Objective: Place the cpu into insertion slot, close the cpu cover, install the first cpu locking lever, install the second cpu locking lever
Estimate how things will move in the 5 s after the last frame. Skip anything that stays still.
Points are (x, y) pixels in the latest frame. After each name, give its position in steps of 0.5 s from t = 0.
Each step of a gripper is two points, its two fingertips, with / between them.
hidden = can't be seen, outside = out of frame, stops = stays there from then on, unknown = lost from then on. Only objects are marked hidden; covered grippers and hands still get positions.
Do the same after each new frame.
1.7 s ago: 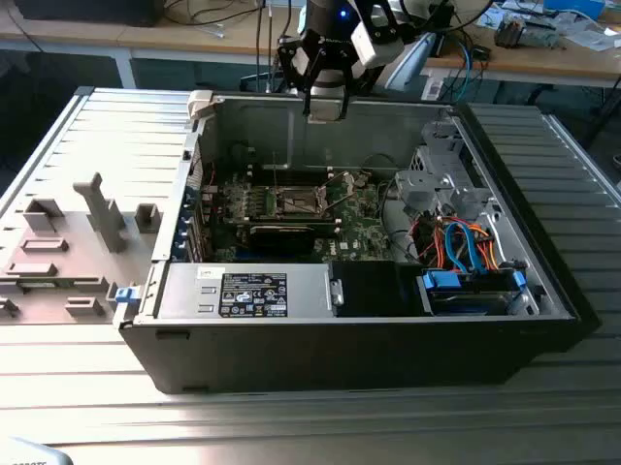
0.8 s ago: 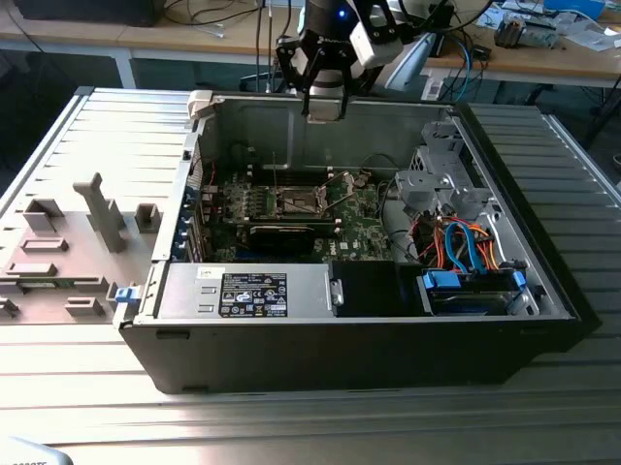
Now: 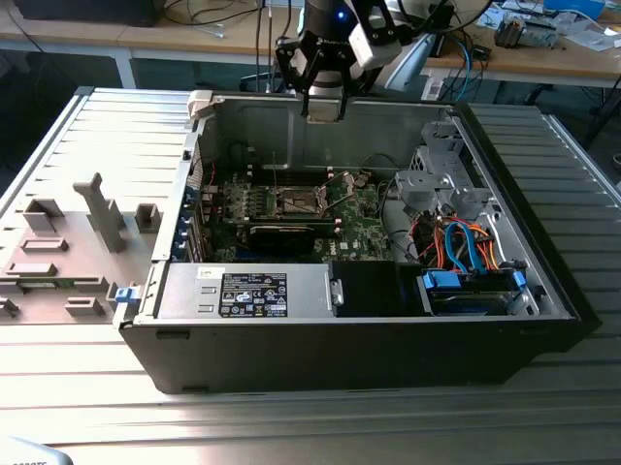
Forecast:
silver CPU chip: (323, 113) (322, 114) (322, 115) (322, 117) (322, 122) (321, 126) stops
gripper: (338, 117)/(307, 115) (337, 118)/(307, 116) (337, 118)/(307, 117) (337, 121)/(307, 120) (337, 123)/(307, 121) (336, 126)/(306, 124) (336, 130)/(306, 129) stops

